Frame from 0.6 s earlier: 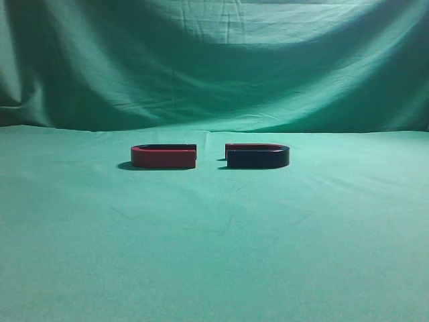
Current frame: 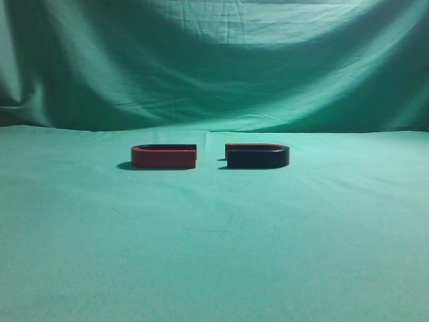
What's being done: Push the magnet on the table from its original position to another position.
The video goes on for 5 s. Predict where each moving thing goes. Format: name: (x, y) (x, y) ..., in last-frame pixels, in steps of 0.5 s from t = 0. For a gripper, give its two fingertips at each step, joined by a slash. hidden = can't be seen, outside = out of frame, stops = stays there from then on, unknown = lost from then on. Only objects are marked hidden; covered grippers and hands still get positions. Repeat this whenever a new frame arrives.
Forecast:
red and dark blue horseshoe magnet: (257, 156) (257, 156) (257, 156) (257, 156) (257, 156) (257, 156) (250, 155) (232, 155) (229, 156) stops
robot's right gripper: outside outside outside outside (404, 30)/(404, 30) (320, 123)/(320, 123) (297, 157)/(297, 157) (271, 153)/(271, 153) (267, 78)/(267, 78) outside outside

